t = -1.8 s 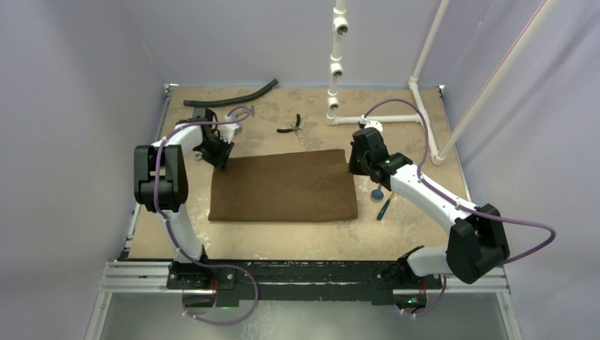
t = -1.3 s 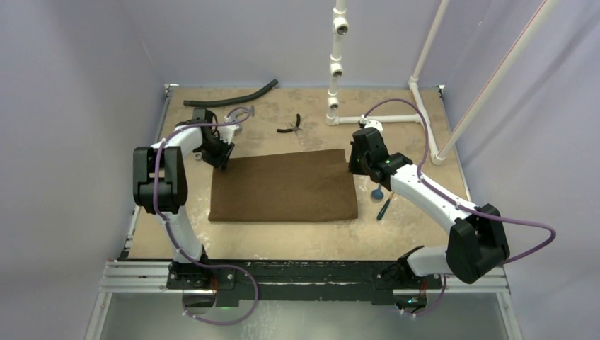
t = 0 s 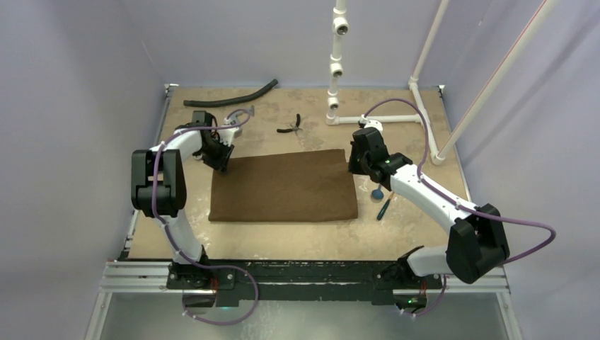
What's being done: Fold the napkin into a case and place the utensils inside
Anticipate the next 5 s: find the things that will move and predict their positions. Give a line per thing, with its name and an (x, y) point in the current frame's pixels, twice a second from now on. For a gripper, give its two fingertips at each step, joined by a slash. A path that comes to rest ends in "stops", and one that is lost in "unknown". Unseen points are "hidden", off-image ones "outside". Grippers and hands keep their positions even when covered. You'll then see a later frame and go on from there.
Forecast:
robot's left gripper: (223, 170)/(226, 172) (227, 170)/(228, 170) (222, 161)/(223, 162) (216, 158)/(217, 159) (217, 161)/(218, 162) (216, 163)/(217, 163) (214, 159)/(215, 159) (209, 157)/(218, 161) (214, 145)/(230, 155) (248, 172)/(254, 180) (263, 190)/(267, 197)
robot's right gripper: (352, 164)/(352, 164) (352, 164)/(352, 164) (351, 161)/(351, 161) (344, 151)/(344, 151) (347, 153)/(347, 153) (347, 154)/(347, 154) (347, 144)/(347, 144) (336, 150)/(350, 150) (340, 161)/(357, 164) (336, 176)/(336, 176) (331, 205)/(331, 205)

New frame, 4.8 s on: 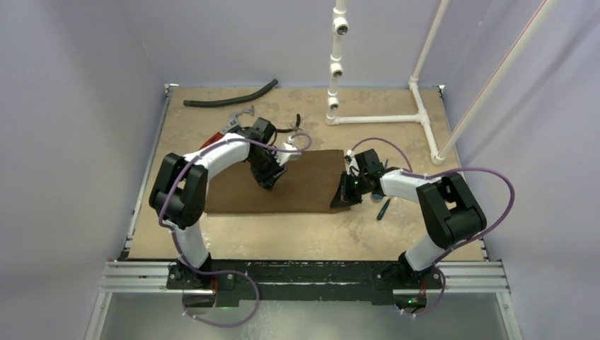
brown cloth napkin: (277, 182) (276, 182) (275, 181) (276, 180) (284, 179) (283, 180) (270, 182) (262, 184) (262, 185) (259, 185) (257, 184)
robot's left gripper: (267, 182)/(271, 189) (260, 187)/(264, 195) (257, 168)/(264, 178) (220, 165)/(229, 174) (223, 171)/(231, 179) (242, 171)/(249, 179) (195, 153)/(207, 158) (184, 170)/(196, 175) (186, 171)/(197, 176) (187, 171)/(198, 176) (190, 174)/(201, 178)
robot's right gripper: (332, 205)/(332, 205) (329, 188)/(341, 190) (335, 208)/(350, 214) (340, 205)/(345, 207) (351, 194)/(351, 194) (362, 184)/(362, 184) (282, 177)/(282, 177) (233, 193)/(233, 193) (261, 154)/(261, 154) (228, 213)/(228, 213) (233, 171)/(253, 166)

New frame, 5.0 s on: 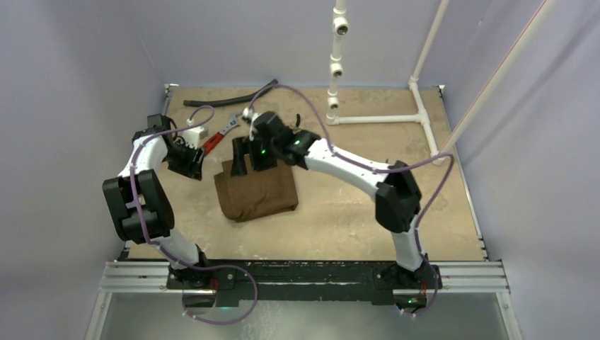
brown cloth napkin: (257, 184) (257, 184) (257, 184) (257, 184) (257, 184) (262, 185) (273, 187) (275, 188) (274, 188) stops
robot's left gripper: (190, 174)/(201, 178) (211, 184)/(218, 187) (218, 176)/(225, 179) (215, 174)/(220, 176) (211, 178)/(218, 180) (219, 171)/(220, 171) (244, 161)/(244, 161) (238, 147)/(252, 155) (239, 185)/(247, 191) (229, 188)/(234, 193) (207, 156)/(216, 162)
robot's right gripper: (233, 173)/(253, 168) (289, 176)/(302, 173) (292, 197)/(302, 194) (300, 204)/(300, 204) (293, 185)/(308, 182) (285, 160)/(295, 158) (311, 179)/(311, 179) (302, 166)/(318, 166) (283, 147)/(292, 145) (256, 150)/(268, 145) (252, 167)/(269, 159)

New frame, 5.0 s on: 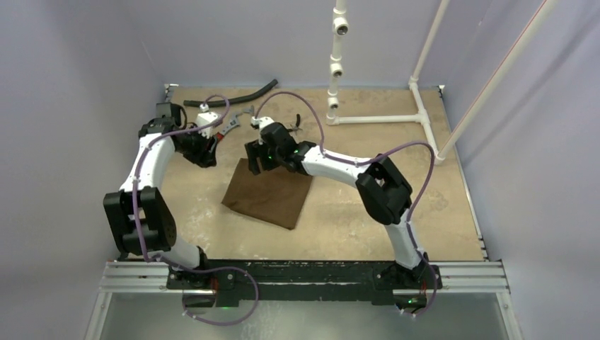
robot's left gripper: (207, 157)/(216, 163) (218, 195)/(222, 202) (230, 199)/(232, 205) (227, 201)/(227, 202) (224, 203)/(225, 203) (222, 201)/(223, 202) (220, 197)/(221, 198) (222, 186)/(222, 187) (222, 183)/(225, 190) (238, 173)/(241, 176) (233, 181)/(233, 182)
robot's right gripper: (251, 166)/(268, 159) (241, 156)/(256, 149) (237, 160)/(248, 154) (235, 156)/(243, 150) (237, 157)/(247, 149) (237, 158)/(244, 151) (246, 155)/(246, 155) (259, 139)/(259, 139) (266, 140)/(266, 140) (267, 143)/(267, 143) (267, 145)/(267, 145)

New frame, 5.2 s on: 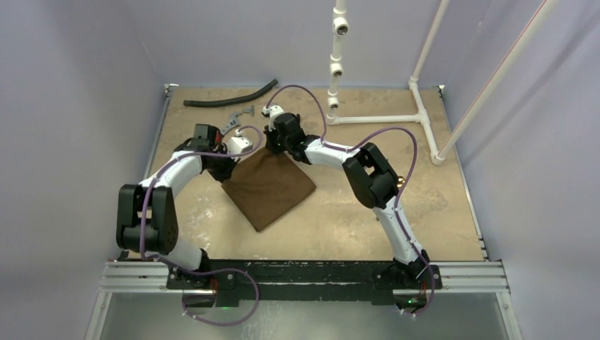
robot's left gripper: (230, 176)/(231, 177) (226, 178)/(228, 181) (228, 180)/(228, 181) (223, 186)/(224, 187) (220, 174)/(227, 181) (224, 177)/(229, 181) (225, 180)/(227, 183) stops
robot's right gripper: (267, 145)/(267, 145) (267, 146)/(267, 146) (267, 146)/(267, 146) (265, 147)/(273, 143) (266, 150)/(280, 144) (270, 152)/(276, 149) (274, 150)/(274, 150) (270, 148)/(277, 145) (272, 150)/(275, 148) (273, 144)/(273, 144) (271, 156)/(271, 156)

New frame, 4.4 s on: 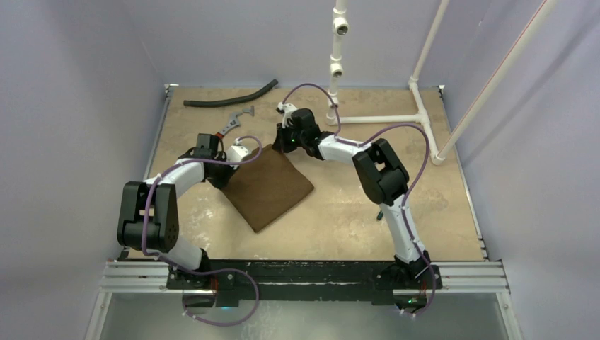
robot's right gripper: (274, 146)/(274, 146) (271, 151)/(271, 151) (272, 181)/(272, 181) (267, 202)/(267, 202) (260, 211)/(260, 211) (258, 230)/(266, 219) (264, 212)/(276, 198) (299, 186)/(303, 185) (308, 187)/(308, 187) (308, 180)/(308, 180) (295, 189)/(295, 189)

